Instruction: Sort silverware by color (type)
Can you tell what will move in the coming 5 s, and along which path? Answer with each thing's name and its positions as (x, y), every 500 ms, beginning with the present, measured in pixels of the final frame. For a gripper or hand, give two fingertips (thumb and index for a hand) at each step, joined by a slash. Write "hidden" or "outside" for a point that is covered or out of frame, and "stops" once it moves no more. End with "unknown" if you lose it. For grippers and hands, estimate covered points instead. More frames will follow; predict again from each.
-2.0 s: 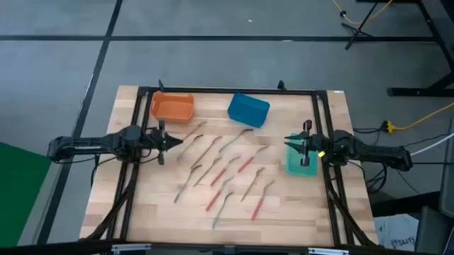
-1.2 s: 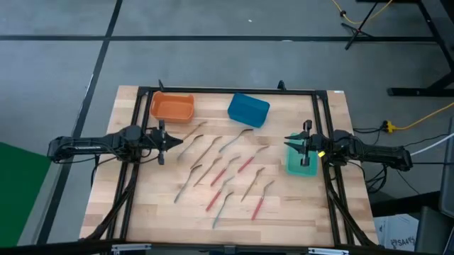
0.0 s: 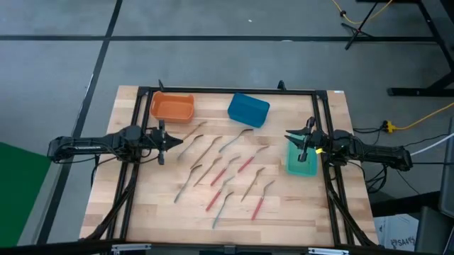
robot's right gripper: (285, 136)/(286, 132) (287, 134)/(288, 129) (293, 131)/(292, 122) (264, 134)/(265, 124) (252, 144)/(251, 135) (253, 155)/(251, 147) (255, 159)/(253, 151) (256, 160)/(253, 152) (254, 160)/(252, 153) stops

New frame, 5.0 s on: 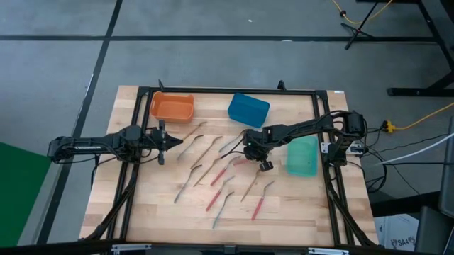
pink-handled fork: (251, 157) (252, 156) (266, 148) (281, 140) (291, 139) (293, 149) (294, 150) (299, 154) stops
robot's left gripper: (183, 142)/(183, 142) (183, 142)/(183, 142) (183, 142)/(183, 142) (183, 142)/(183, 142) (183, 142)/(183, 142) (183, 142)/(183, 142) (183, 138)/(183, 138) (183, 136)/(183, 136) (179, 126)/(180, 130) (193, 120)/(195, 125) (209, 128)/(211, 132)
robot's right gripper: (254, 158)/(253, 157) (255, 156)/(254, 155) (260, 148)/(260, 147) (286, 134)/(286, 134) (293, 143)/(293, 142) (294, 150)/(294, 150) (295, 151)/(296, 151) (294, 153)/(297, 150) stops

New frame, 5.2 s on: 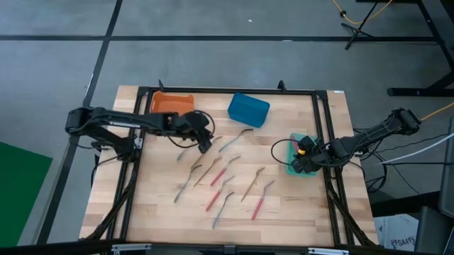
gold fork: (206, 151) (206, 151) (206, 151) (206, 151) (206, 151) (206, 151) (206, 151) (205, 150) (203, 146) (196, 129) (182, 110)
robot's left gripper: (211, 134)/(214, 137) (211, 141)/(213, 145) (211, 143)/(213, 147) (210, 145)/(213, 148) (210, 145)/(213, 148) (210, 146)/(212, 149) (210, 146)/(212, 148) (211, 146)/(211, 147) (211, 144)/(211, 144) (213, 122)/(214, 123) (183, 91)/(183, 92)
robot's right gripper: (294, 156)/(298, 153) (290, 155)/(293, 152) (280, 152)/(283, 147) (275, 152)/(277, 147) stops

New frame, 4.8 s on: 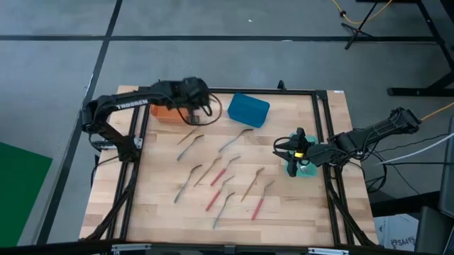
gold fork: (189, 115) (170, 104) (165, 107) (166, 108) (167, 108) (167, 108) (167, 108) hidden hidden hidden hidden
human hand: outside outside (130, 249)/(123, 247) (134, 248)/(128, 245) (138, 246)/(133, 242) (138, 247)/(133, 244) (137, 247)/(132, 244) outside outside outside outside
robot's left gripper: (198, 99)/(198, 100) (168, 92)/(168, 93) (165, 108)/(165, 108) (170, 109)/(170, 110) (174, 108)/(174, 110) (174, 108)/(174, 110) (174, 109)/(173, 110) (174, 104)/(174, 105) (186, 114)/(186, 115) (195, 123)/(195, 125) (197, 129)/(197, 131)
robot's right gripper: (274, 152)/(275, 147) (274, 152)/(275, 147) (274, 150)/(276, 145) (274, 150)/(276, 145) (274, 150)/(276, 145) (274, 150)/(276, 145) (274, 150)/(276, 145) (274, 150)/(276, 145) (269, 143)/(270, 137) (255, 130)/(256, 125) (239, 121)/(240, 115)

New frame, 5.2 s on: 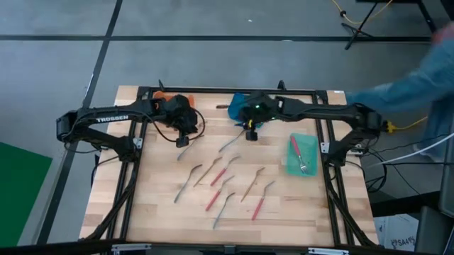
blue-gray-handled fork: (236, 139) (236, 139) (236, 139) (236, 139) (236, 140) (236, 139) (236, 136) (241, 123) (244, 110) (245, 102) (243, 102)
robot's right gripper: (235, 125)/(235, 120) (235, 134)/(234, 130) (237, 139)/(236, 135) (238, 141)/(237, 137) (238, 141)/(238, 138) (238, 139)/(238, 139) (238, 136)/(238, 136) (239, 121)/(239, 121) (245, 99)/(245, 99) (247, 98)/(247, 98) (246, 102)/(246, 102)

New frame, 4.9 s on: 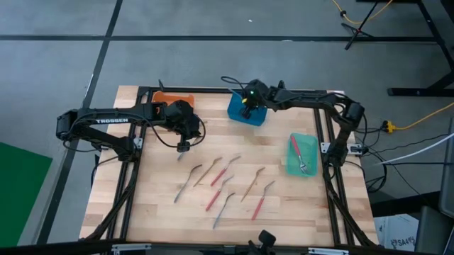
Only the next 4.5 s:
robot's left gripper: (201, 135)/(201, 136) (201, 135)/(201, 136) (201, 134)/(201, 136) (201, 134)/(201, 136) (201, 134)/(201, 136) (201, 134)/(201, 136) (201, 134)/(200, 135) (198, 126)/(199, 127) (191, 132)/(192, 133) (190, 143)/(191, 144)
robot's right gripper: (245, 101)/(245, 101) (247, 105)/(247, 105) (248, 106)/(248, 106) (248, 106)/(248, 106) (247, 105)/(247, 105) (247, 108)/(247, 108) (246, 110)/(248, 107) (246, 109)/(248, 105) (246, 105)/(249, 101) (241, 114)/(243, 109)

